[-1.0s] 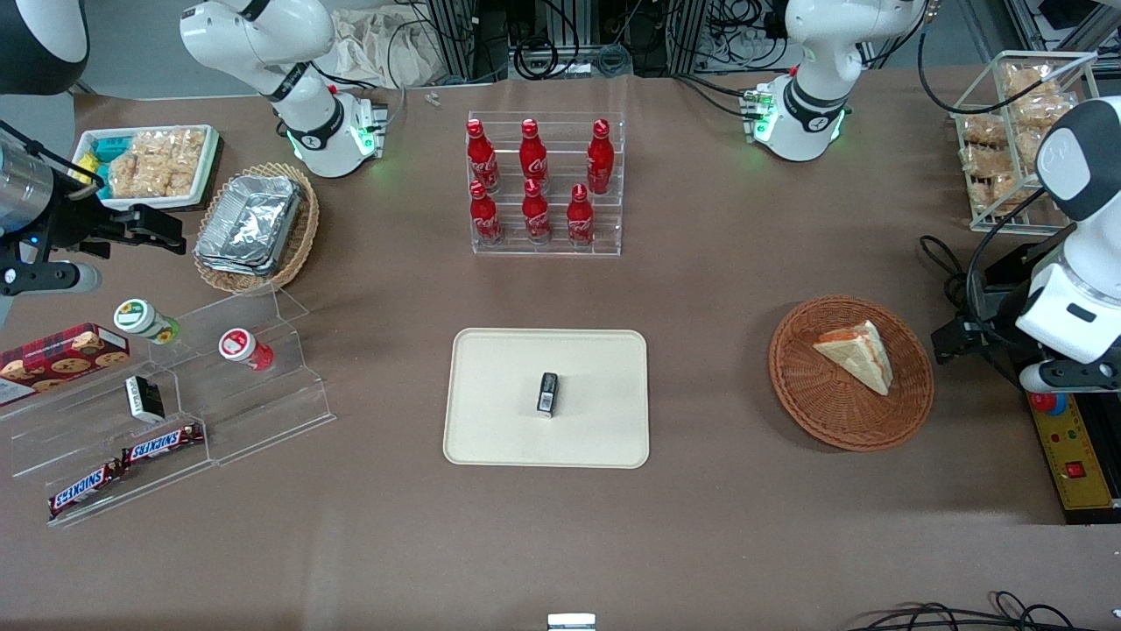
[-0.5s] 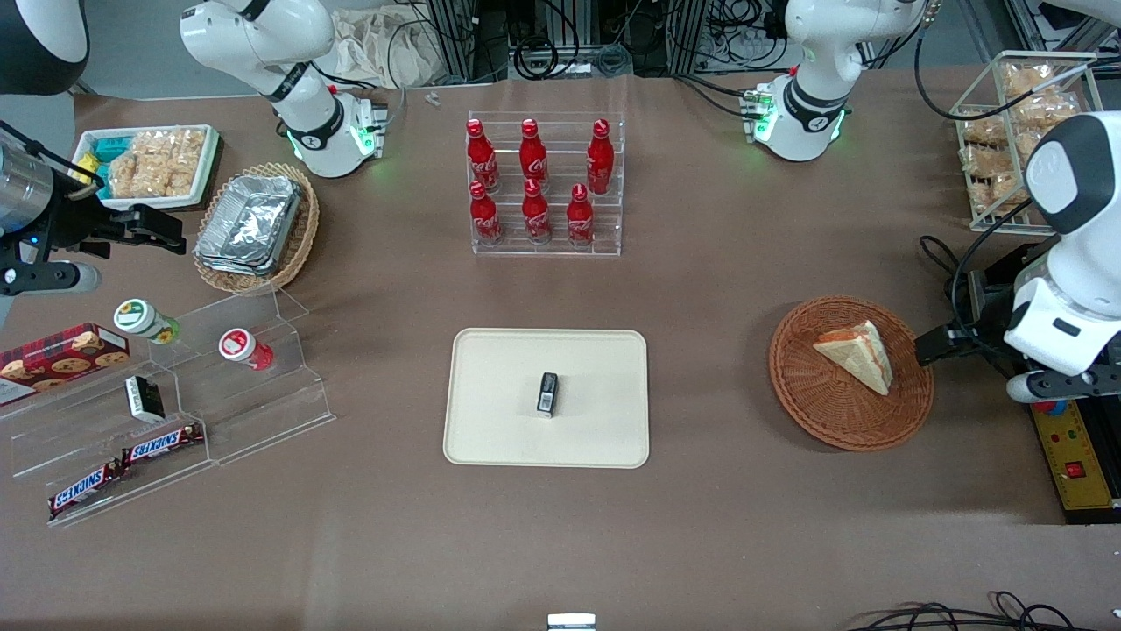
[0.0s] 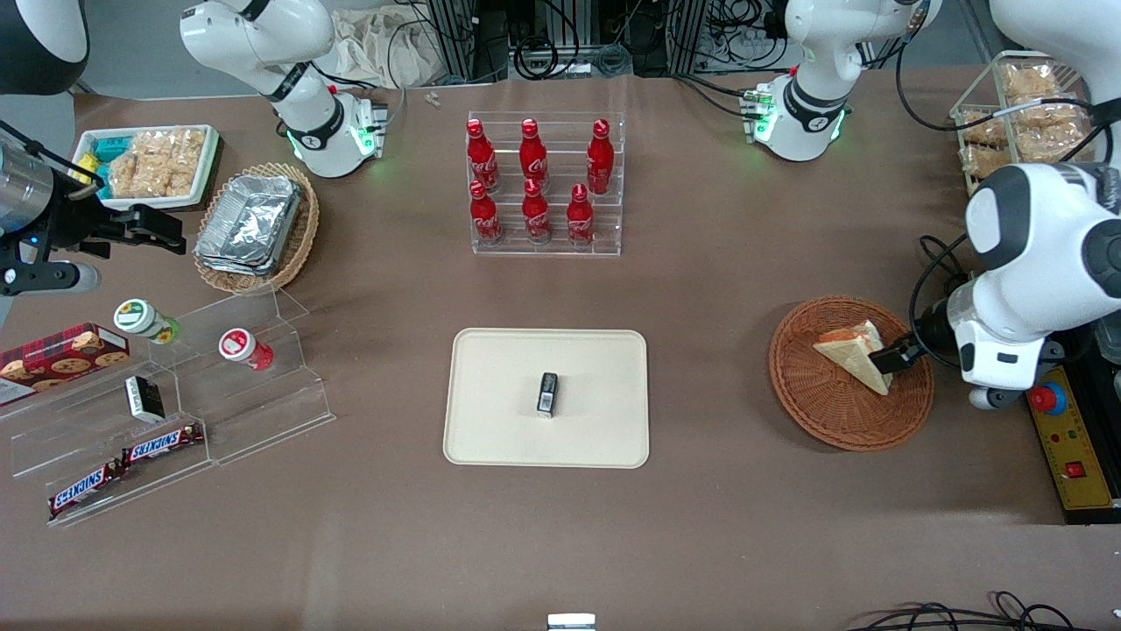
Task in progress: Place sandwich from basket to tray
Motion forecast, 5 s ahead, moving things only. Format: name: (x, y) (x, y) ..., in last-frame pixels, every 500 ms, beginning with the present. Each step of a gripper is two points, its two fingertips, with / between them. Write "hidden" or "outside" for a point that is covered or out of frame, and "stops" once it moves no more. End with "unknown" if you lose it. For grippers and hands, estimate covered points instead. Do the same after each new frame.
triangular sandwich: (857, 354) (857, 354) (857, 354) (857, 354) (857, 354) (866, 355) (861, 363) (757, 380) (652, 398) (611, 391) (611, 399)
gripper: (882, 369)/(922, 337) (868, 370)/(900, 336) (872, 362)/(900, 328) (863, 369)/(890, 336) (852, 367)/(875, 340) (855, 363)/(865, 351) (913, 360)/(922, 354) (820, 357)/(833, 355) (652, 379)/(663, 380) (602, 375)/(612, 377) (613, 390)/(623, 391)

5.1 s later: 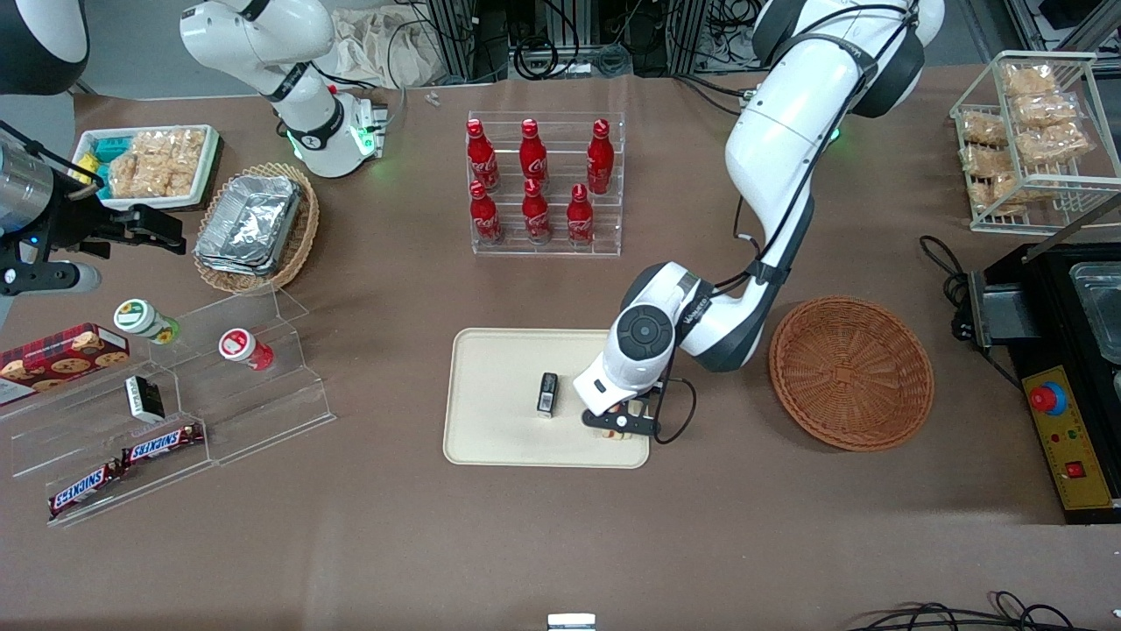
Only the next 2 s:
gripper: (614, 395)/(625, 396) (608, 407)/(642, 411) (660, 380)/(716, 380) (805, 304)/(870, 303) (901, 287)/(971, 289)

